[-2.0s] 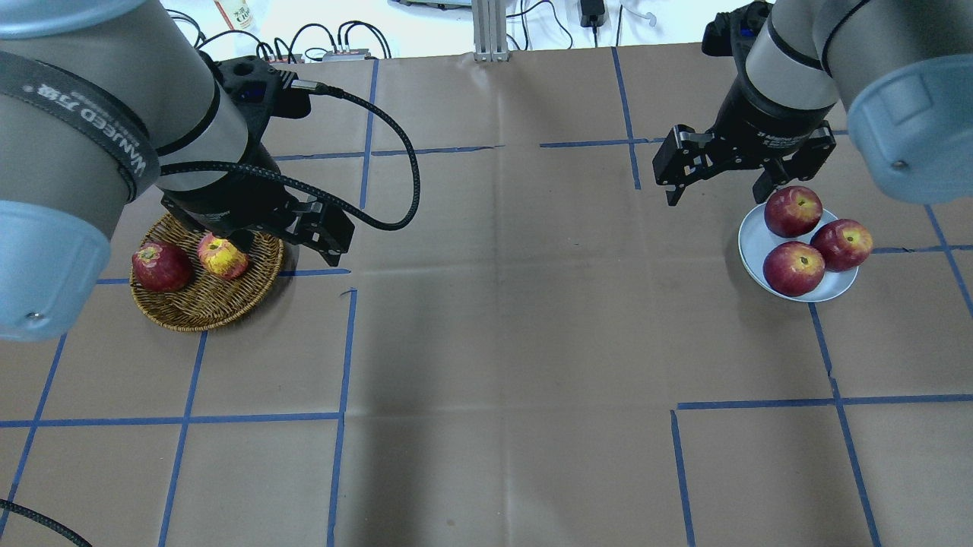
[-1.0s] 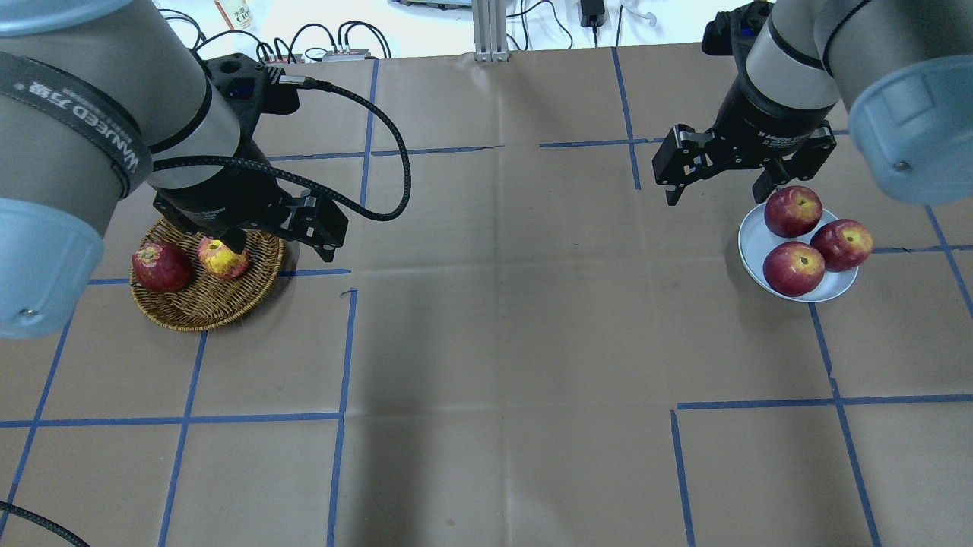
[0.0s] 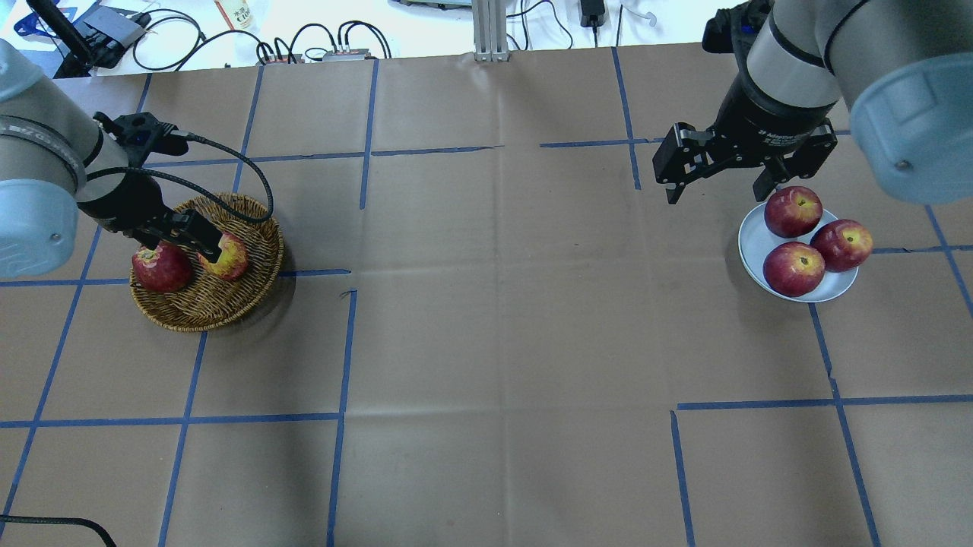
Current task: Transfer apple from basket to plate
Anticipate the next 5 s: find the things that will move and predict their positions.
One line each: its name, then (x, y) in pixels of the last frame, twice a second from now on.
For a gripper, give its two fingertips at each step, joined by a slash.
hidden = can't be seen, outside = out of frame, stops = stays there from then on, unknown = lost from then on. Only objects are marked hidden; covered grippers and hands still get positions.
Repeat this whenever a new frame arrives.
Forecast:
red-yellow apple: (223, 255) (223, 255) (223, 255) (223, 255) (223, 249) (258, 234) (387, 229) (480, 236) (496, 250) stops
robot's left gripper: (159, 244)/(215, 255) (182, 240)/(232, 250) (193, 240)/(241, 249) (205, 252)/(251, 261) (214, 255)/(248, 261) (241, 232)/(271, 235) (382, 226)/(414, 225) (473, 238)/(504, 238) (479, 251)/(510, 251) (477, 253)/(512, 254) (469, 252)/(522, 253)

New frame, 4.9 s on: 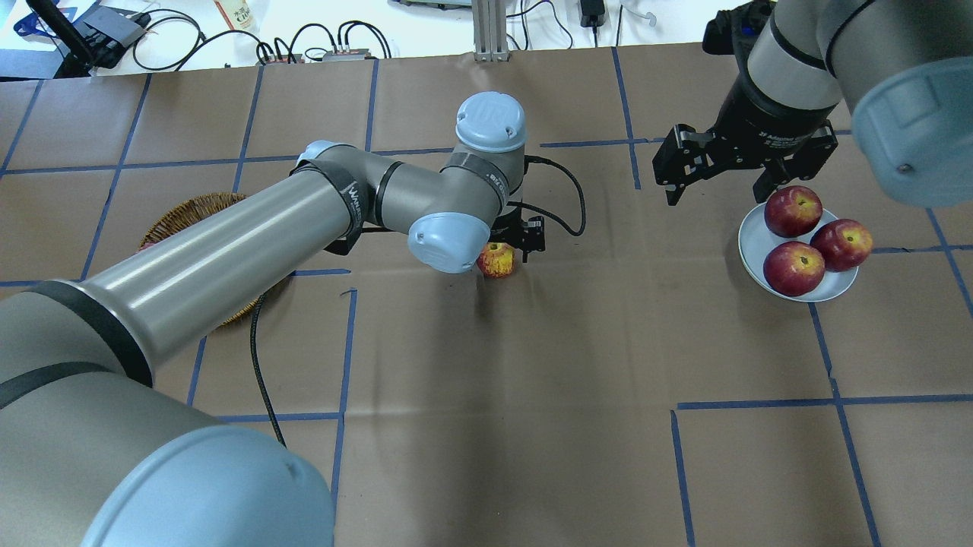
robot's left gripper: (469, 253)/(521, 255) (468, 239)/(524, 241) (453, 218)/(513, 219) (408, 202)/(476, 203) (312, 221)/(391, 223) (296, 234)/(376, 236) (286, 233)/(367, 234) (279, 238)/(359, 238) stops
robot's right gripper: (673, 197)/(754, 195) (673, 197)/(753, 195) (672, 199)/(753, 198) (671, 196)/(751, 195) (669, 195)/(749, 194) (646, 193)/(723, 192) (552, 194)/(618, 193) (495, 214)/(554, 214) (471, 233)/(525, 232) (473, 247)/(524, 244) (483, 256)/(519, 253)

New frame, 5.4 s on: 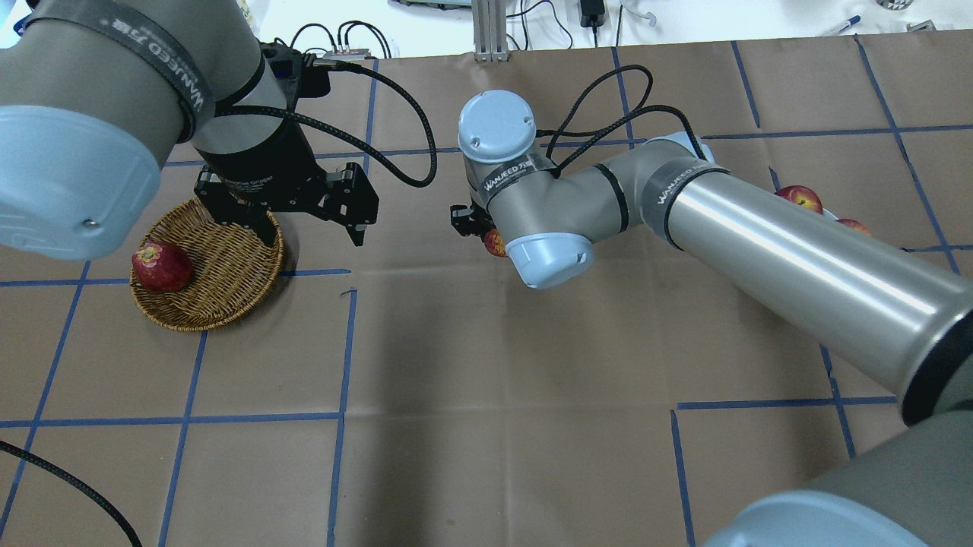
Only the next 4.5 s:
red-yellow apple: (502, 236) (599, 197) (754, 175) (839, 179) (848, 208) (834, 220) (821, 222) stops
robot's right gripper: (489, 234)/(521, 233) (576, 179)/(614, 175) (741, 159)/(779, 149) (826, 192)/(860, 179) (819, 216)/(851, 203) (809, 229)/(840, 216) (806, 229)/(856, 208) (823, 197)/(880, 176) (777, 171)/(847, 157) (701, 192)/(781, 183)

